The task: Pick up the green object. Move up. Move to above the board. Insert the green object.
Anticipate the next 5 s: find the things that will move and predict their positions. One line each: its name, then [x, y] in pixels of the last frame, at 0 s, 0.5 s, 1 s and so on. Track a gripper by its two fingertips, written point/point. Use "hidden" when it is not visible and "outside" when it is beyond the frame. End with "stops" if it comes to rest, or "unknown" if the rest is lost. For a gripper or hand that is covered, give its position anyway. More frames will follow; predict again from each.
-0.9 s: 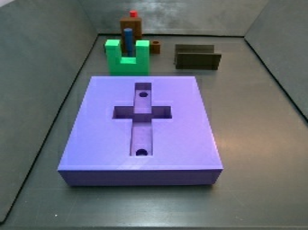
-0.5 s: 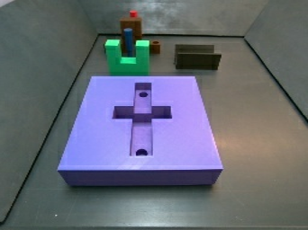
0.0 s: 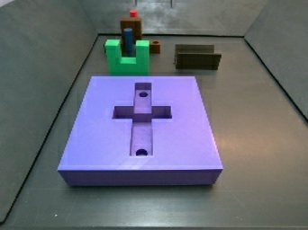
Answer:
green U-shaped block: [128, 60] [128, 60] [128, 60] [128, 60] [128, 60] [131, 58] [134, 57] [134, 50] [131, 40] [128, 0] hidden
gripper: [171, 7]/[136, 6] [174, 34]/[138, 34] [171, 42]/[136, 40] [165, 47]/[131, 44] [163, 58]/[131, 56] [154, 57]/[139, 56] [155, 53]/[141, 53] [156, 54]/[141, 53] [154, 36]/[139, 35] outside outside

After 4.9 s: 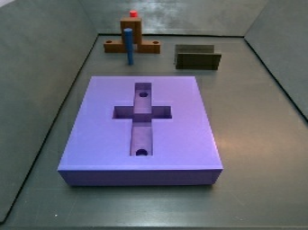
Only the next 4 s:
green U-shaped block: hidden hidden hidden [140, 59] [138, 69] [137, 82] [138, 89] [141, 94] [141, 102]
gripper: outside outside outside [177, 45]/[152, 45] [175, 68]/[151, 69] [172, 78]/[149, 78] [172, 83]/[149, 83] [175, 88]/[153, 88] [171, 102]/[151, 102]

